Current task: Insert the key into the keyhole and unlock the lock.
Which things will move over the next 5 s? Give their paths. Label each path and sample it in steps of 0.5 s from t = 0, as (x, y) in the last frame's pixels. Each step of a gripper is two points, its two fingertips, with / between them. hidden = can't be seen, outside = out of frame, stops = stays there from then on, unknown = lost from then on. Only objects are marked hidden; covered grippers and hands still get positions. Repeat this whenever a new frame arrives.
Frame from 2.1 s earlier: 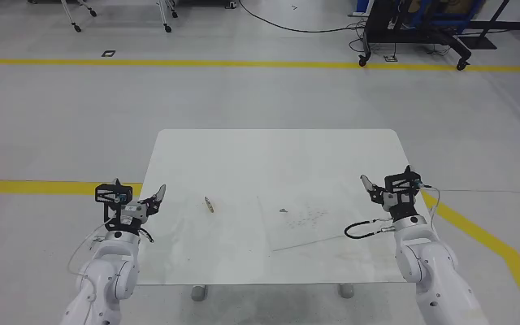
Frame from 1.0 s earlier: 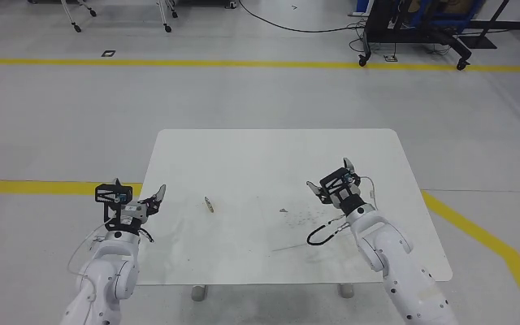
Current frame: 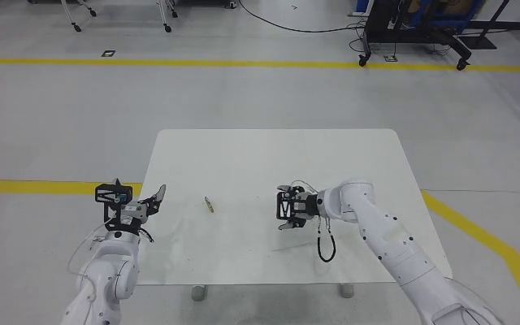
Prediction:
small silver key: hidden hidden hidden hidden hidden (280, 200) (284, 194) (286, 190) stops
white sheet of paper: (304, 216) (304, 216) (304, 216) (302, 209) (301, 206) (300, 203) (300, 201) (300, 199) (298, 200) (295, 208) (295, 219)
robot's left gripper: (116, 181)/(168, 187) (116, 181)/(168, 187) (116, 181)/(168, 187) (116, 181)/(168, 187) (116, 181)/(168, 187) (116, 181)/(168, 187) (116, 181)/(168, 187) (123, 178)/(175, 186) (220, 166)/(253, 197) (234, 165)/(265, 194) (225, 151)/(260, 177)
robot's right gripper: (280, 232)/(281, 187) (279, 225)/(277, 199) (280, 212)/(279, 211) (277, 203)/(277, 203) (276, 203)/(276, 203) (279, 202)/(279, 202) (286, 190)/(286, 190) (286, 186)/(286, 186) stops

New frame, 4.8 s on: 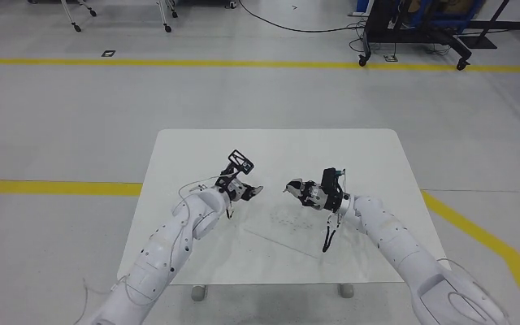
small silver key: (286, 190) (284, 184) (286, 179) (261, 180) (267, 175) (263, 183) (263, 181) (264, 181) (265, 181) (265, 181) (262, 178)
robot's left gripper: (233, 163)/(264, 190) (197, 151)/(234, 180) (207, 165)/(238, 197) (227, 175)/(229, 178) (244, 182)/(253, 195) (256, 182)/(263, 189) (260, 182)/(260, 182) (260, 181)/(265, 183) (264, 186)/(268, 188) (265, 183)/(265, 183) (255, 168)/(255, 168)
robot's right gripper: (286, 186)/(286, 186) (286, 180)/(286, 180) (288, 174)/(288, 174) (264, 170)/(264, 170) (272, 165)/(272, 165) (266, 174)/(265, 174) (265, 174)/(264, 174) (267, 174)/(266, 174) (266, 174)/(266, 174) (267, 175)/(267, 175) (276, 174)/(265, 174)

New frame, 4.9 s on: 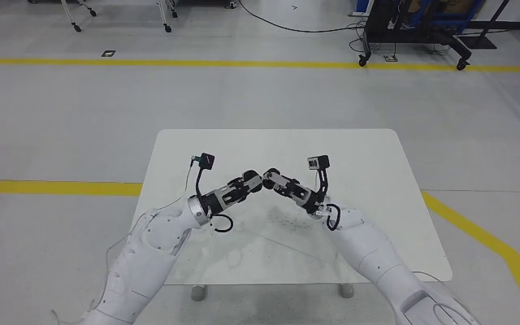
small silver key: (263, 178) (257, 177) (258, 186) (266, 201) (267, 205) (288, 193) (310, 179) stops
robot's left gripper: (261, 177)/(262, 177) (246, 160)/(246, 160) (259, 194)/(259, 194) (264, 201)/(264, 202) (265, 205)/(265, 205) (256, 197)/(267, 200) (245, 189)/(267, 199) (215, 170)/(247, 204) (202, 177)/(214, 222) (205, 182)/(206, 219) (209, 188)/(209, 218)
robot's right gripper: (272, 174)/(264, 174) (283, 177)/(266, 176) (276, 197)/(272, 196) (269, 203)/(267, 204) (267, 205)/(267, 205) (280, 196)/(279, 196) (313, 179)/(313, 179) stops

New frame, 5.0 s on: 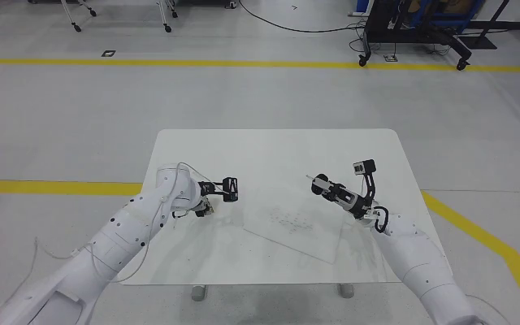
brass padlock: (209, 205) (209, 206) (209, 206) (209, 208) (208, 208) (207, 209) (207, 210) (207, 210) (210, 208) (239, 181) (249, 190)
robot's left gripper: (209, 188)/(209, 218) (210, 203)/(210, 211) (209, 207)/(209, 209) (208, 209)/(208, 210) (206, 210)/(206, 214) (206, 210)/(206, 212) (205, 210)/(206, 217) (205, 211)/(205, 216) (207, 211)/(207, 212) (243, 175)/(243, 175) (253, 183)/(253, 183)

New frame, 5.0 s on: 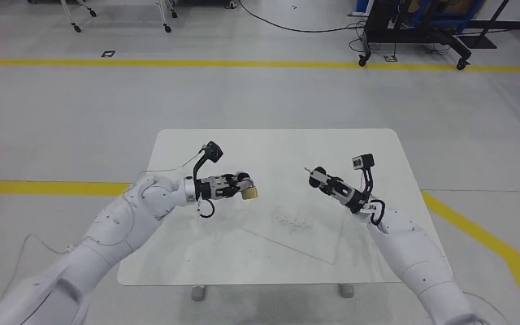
small silver key: (310, 171) (294, 156) (293, 155) (294, 159) (288, 166) (280, 175) (285, 184) (289, 190) (291, 194) stops
brass padlock: (249, 190) (255, 184) (255, 174) (258, 177) (268, 185) (274, 185) (278, 186) (282, 187) (285, 188) stops
robot's left gripper: (253, 183)/(253, 183) (265, 171)/(265, 171) (261, 165)/(261, 165) (262, 167)/(262, 166) (276, 182)/(276, 182) (280, 184)/(281, 184) (287, 183)/(287, 182) (293, 188)/(293, 188) stops
robot's right gripper: (310, 172)/(310, 172) (291, 152)/(290, 152) (292, 152)/(292, 152) (298, 159)/(298, 159) (289, 167)/(289, 167) (279, 179)/(279, 178) (289, 182)/(289, 181) (296, 201)/(296, 200) (299, 199)/(298, 198) stops

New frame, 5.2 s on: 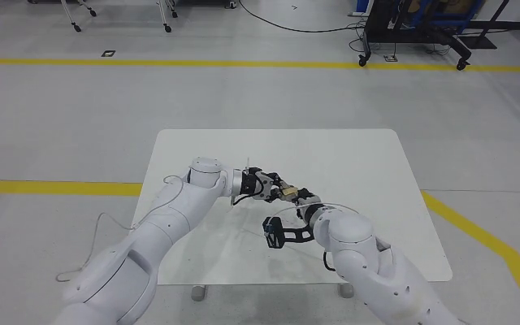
small silver key: (293, 197) (290, 195) (289, 193) (293, 193) (299, 186) (300, 181) (300, 182) (301, 183) (300, 186) (301, 187) (297, 193)
brass padlock: (288, 190) (286, 189) (286, 187) (289, 184) (293, 177) (292, 174) (291, 176) (291, 178) (290, 181) stops
robot's left gripper: (295, 189)/(295, 189) (295, 189)/(295, 188) (295, 187)/(295, 187) (296, 176)/(296, 176) (296, 179)/(296, 178) (292, 170)/(292, 170) (292, 173)/(292, 173) (292, 175)/(292, 175) (295, 181)/(295, 180) (293, 179)/(293, 179) (289, 173)/(289, 173)
robot's right gripper: (294, 196)/(293, 196) (292, 203)/(290, 185) (285, 204)/(286, 192) (293, 207)/(293, 207) (290, 190)/(290, 190) (302, 199)/(312, 174) (299, 191)/(305, 176) (302, 184)/(302, 184) (299, 187)/(299, 186) (300, 189)/(300, 188) (298, 200)/(313, 174)

